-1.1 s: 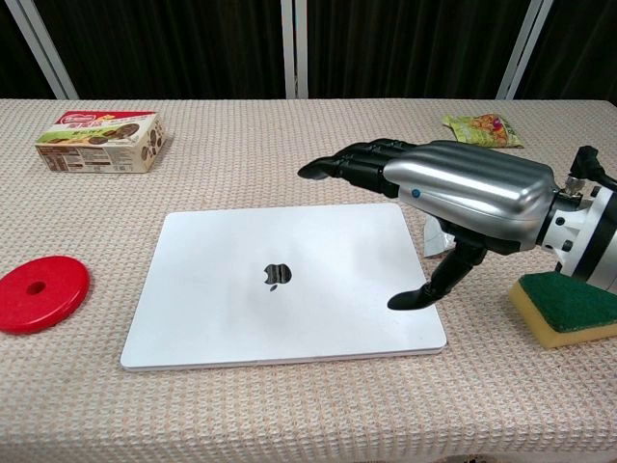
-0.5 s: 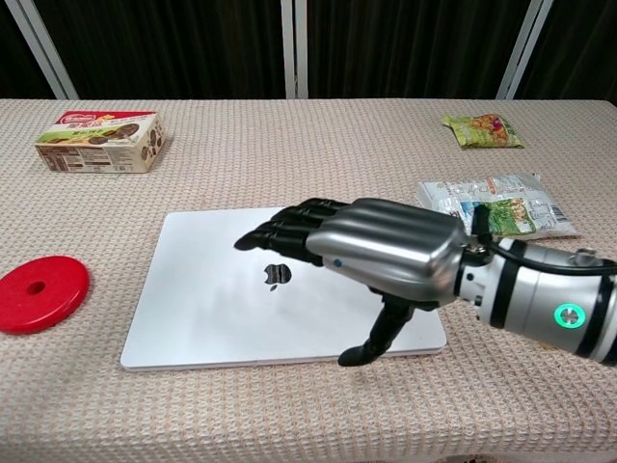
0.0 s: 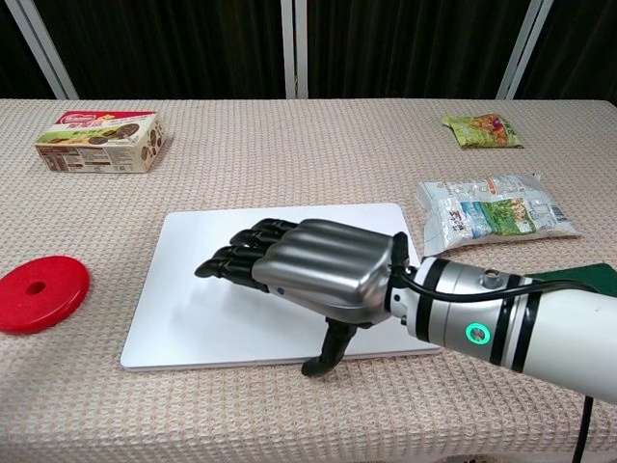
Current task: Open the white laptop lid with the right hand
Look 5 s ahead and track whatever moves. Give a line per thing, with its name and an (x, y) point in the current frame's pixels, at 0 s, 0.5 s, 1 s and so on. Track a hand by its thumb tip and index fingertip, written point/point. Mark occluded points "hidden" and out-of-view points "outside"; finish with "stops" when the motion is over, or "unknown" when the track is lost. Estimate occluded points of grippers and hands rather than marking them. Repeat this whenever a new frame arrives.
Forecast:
white laptop: (283, 286) (279, 275) (273, 258) (268, 235) (266, 220) (264, 213) (262, 211) (260, 216) (261, 222) (264, 213) (266, 189)
right robot hand: (303, 371)/(196, 273) (287, 352)/(194, 265) (266, 321)/(189, 256) (258, 269)/(193, 222) (264, 237)/(203, 189) (260, 220)/(199, 174) (255, 219)/(195, 174) (252, 222)/(189, 176) (251, 211)/(189, 165) (251, 170)/(192, 120) (257, 116)/(204, 65)
left robot hand: outside outside outside outside outside (60, 305)/(117, 238) (80, 303)/(131, 238) (100, 306)/(148, 245) (107, 317)/(156, 259) (112, 320)/(160, 264) (113, 321)/(162, 265)

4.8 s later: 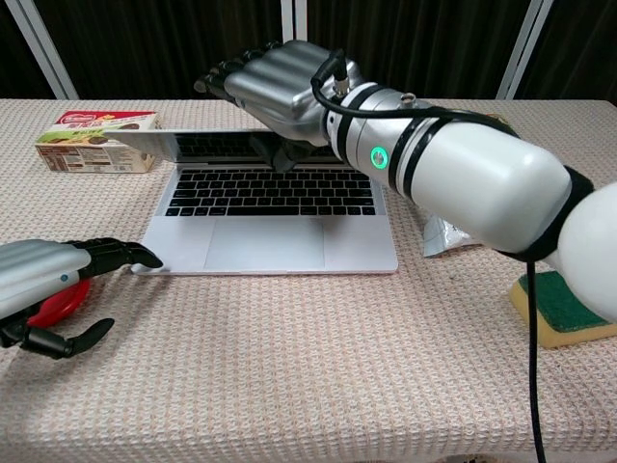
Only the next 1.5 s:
white laptop: (265, 202) (266, 170) (268, 151) (270, 141)
right robot hand: (252, 141)/(195, 87) (265, 79)/(218, 32) (300, 39)/(260, 9) (334, 17)/(302, 0)

